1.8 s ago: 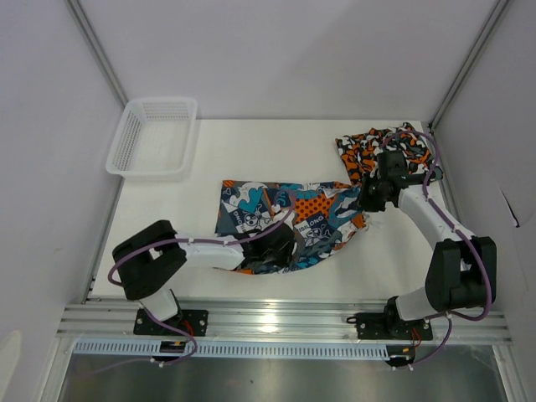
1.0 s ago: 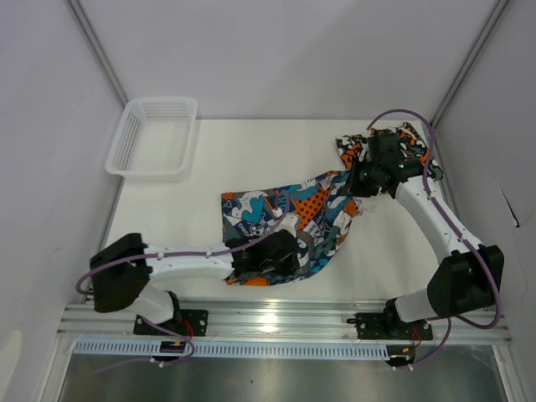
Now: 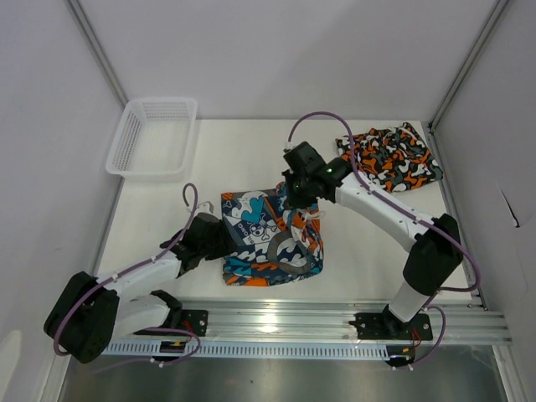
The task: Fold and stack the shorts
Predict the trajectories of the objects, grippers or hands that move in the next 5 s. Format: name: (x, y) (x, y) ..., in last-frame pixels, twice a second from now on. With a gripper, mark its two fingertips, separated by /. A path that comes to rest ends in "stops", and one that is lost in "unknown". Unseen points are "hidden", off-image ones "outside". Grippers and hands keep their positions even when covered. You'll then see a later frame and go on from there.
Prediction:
blue and orange patterned shorts: (273, 237) (269, 239) (268, 240) (268, 240) (267, 240) (267, 240) (267, 240) (263, 240) (263, 240) (261, 238) (262, 232)
robot's left gripper: (223, 250)/(236, 245) (226, 249)/(233, 246) (226, 249)/(233, 247) (227, 249)/(233, 247) (220, 255)/(227, 253) (220, 237)/(233, 233) (221, 230)/(236, 224) (228, 227)/(243, 221) (234, 227)/(235, 227) (230, 226)/(230, 226) (233, 219)/(233, 219)
robot's right gripper: (289, 207)/(289, 207) (264, 216)/(264, 216) (252, 228)/(252, 228) (250, 230)/(252, 231) (233, 215)/(245, 217) (251, 217)/(251, 217) (246, 237)/(246, 237) (240, 242)/(240, 242) (237, 236)/(237, 236) (271, 207)/(273, 207) (281, 191)/(295, 194)

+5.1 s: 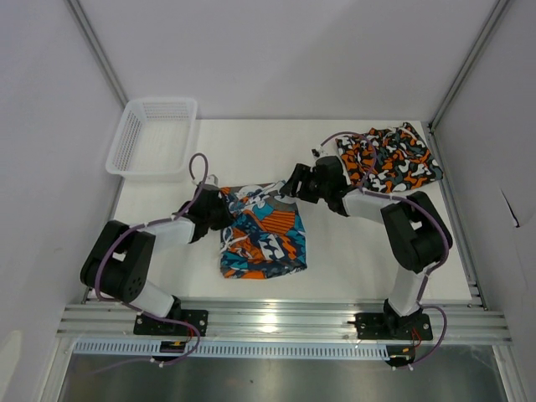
blue and orange patterned shorts: (262, 231) (259, 229) (256, 229) (258, 229) (278, 220) (265, 232) (260, 237) (260, 237) (260, 236) stops
robot's left gripper: (233, 219)/(233, 219) (227, 217)/(241, 213) (213, 211)/(235, 204) (212, 217)/(233, 211) (212, 218)/(233, 212) (209, 221)/(231, 215) (207, 238)/(229, 232) (216, 234)/(229, 231) (224, 236)/(225, 236) (222, 230)/(222, 230) (214, 236)/(231, 233)
robot's right gripper: (281, 191)/(295, 195) (283, 192)/(292, 196) (278, 191)/(286, 196) (276, 197)/(278, 198) (319, 203)/(319, 203) (299, 264)/(319, 270) (307, 235)/(320, 235) (288, 228)/(300, 226) (292, 227)/(292, 227) (301, 216)/(301, 216) (301, 220)/(303, 220)

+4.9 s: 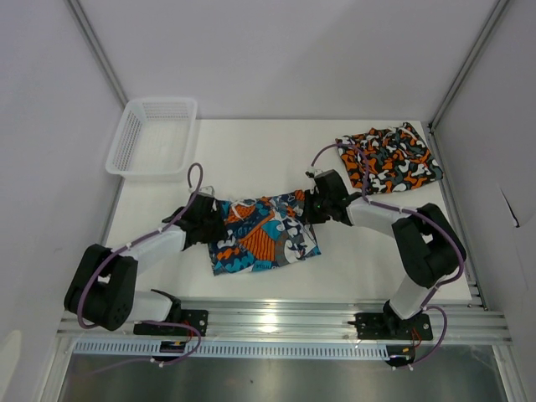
blue and orange patterned shorts: (263, 233) (263, 233) (263, 233) (263, 233) (263, 233) (262, 235) (263, 235) (264, 235) (275, 222) (300, 199) (321, 180)
robot's left gripper: (218, 236)/(227, 234) (209, 229)/(234, 224) (199, 235)/(224, 227) (208, 234)/(232, 227) (211, 235)/(233, 228) (216, 233)/(229, 230) (219, 235)/(231, 233) (225, 233)/(225, 233) (243, 219)/(243, 219) (277, 191)/(277, 191) (309, 161)/(309, 161)
robot's right gripper: (302, 220)/(302, 220) (292, 217)/(315, 216) (293, 223)/(315, 221) (286, 225)/(305, 223) (284, 226)/(303, 224) (286, 231)/(298, 229) (289, 231)/(296, 229) (294, 230)/(294, 230) (300, 213)/(300, 213) (325, 179)/(325, 179) (346, 158)/(346, 158)

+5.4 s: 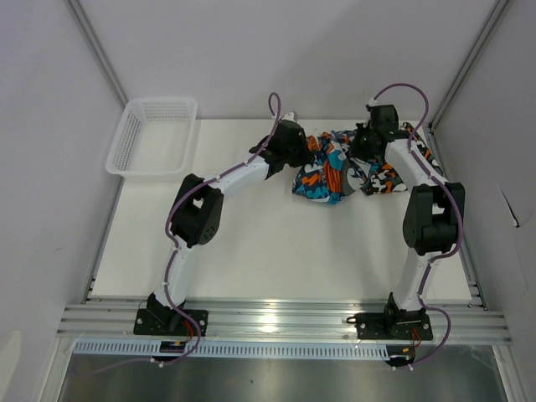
blue and orange patterned shorts: (335, 166) (293, 194) (256, 218) (254, 220) (253, 221) (251, 221) (239, 223) (230, 225) (225, 226) stops
orange camouflage shorts: (389, 159) (389, 159) (389, 159) (389, 159) (389, 159) (383, 162) (344, 180) (317, 193) stops
robot's left gripper: (314, 159)/(314, 159) (264, 189)/(264, 189) (218, 222)/(218, 222) (215, 223)/(215, 223) (213, 227)/(213, 227) (213, 227)/(213, 227) (194, 229)/(194, 229) (190, 235)/(190, 235) (180, 237)/(180, 237) stops
robot's right gripper: (347, 155)/(347, 155) (312, 178)/(312, 178) (290, 191)/(306, 191) (338, 157)/(362, 157) (347, 166)/(369, 162) (355, 169)/(355, 169) (327, 188)/(327, 188) (269, 202)/(287, 197) (251, 202)/(271, 195) (244, 206)/(262, 200) (242, 210)/(256, 206)

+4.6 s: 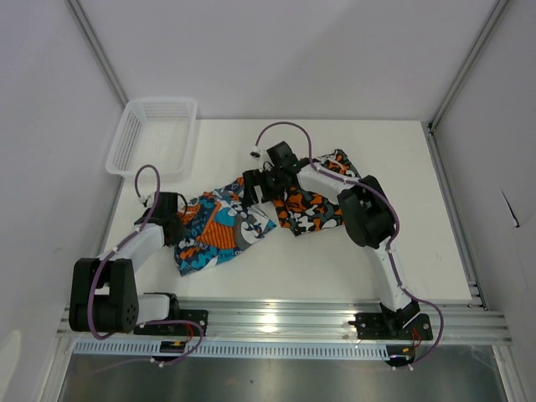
blue and orange patterned shorts: (222, 227) (222, 227) (222, 227) (223, 226) (226, 222) (236, 211) (287, 190) (321, 193) (327, 196) stops
robot's left gripper: (180, 237)/(180, 237) (182, 236)/(182, 236) (182, 236)/(182, 236) (184, 233)/(184, 233) (191, 227)/(191, 227) (204, 210)/(204, 210) (246, 193)/(246, 193) (293, 191)/(293, 191) (292, 201)/(292, 201) (284, 207)/(296, 204) (274, 198)/(299, 191)
robot's right gripper: (244, 207)/(261, 202) (241, 213)/(255, 209) (239, 220)/(250, 214) (248, 215)/(248, 215) (244, 213)/(244, 213) (255, 201)/(255, 201) (308, 172)/(308, 172) (344, 177)/(344, 177) (351, 186)/(351, 186) (352, 192)/(359, 193) (352, 156)/(370, 163)

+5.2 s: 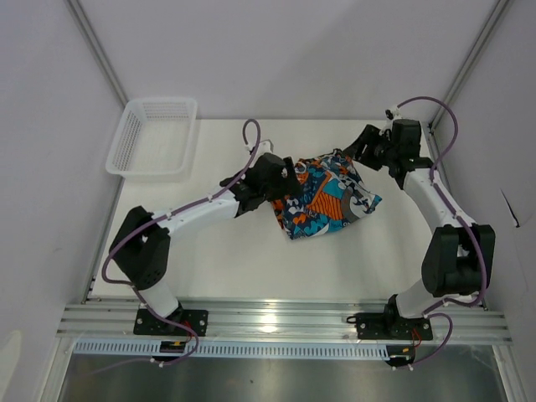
robot's left gripper: (273, 192)/(299, 185) (299, 189)/(321, 186) (297, 198)/(317, 193) (297, 188)/(320, 186) (306, 196)/(327, 197) (311, 223)/(328, 224) (308, 220)/(326, 220) (287, 181)/(306, 178) (291, 184)/(310, 182) (266, 168)/(291, 166) (227, 192)/(254, 190)
robot's right gripper: (343, 153)/(355, 158) (317, 171)/(317, 171) (319, 177)/(320, 178) (319, 165)/(322, 174) (330, 161)/(333, 167) (321, 175)/(323, 179) (322, 170)/(324, 177) (317, 163)/(320, 169) (314, 157)/(316, 163) (315, 137)/(321, 149) (328, 145)/(343, 150)

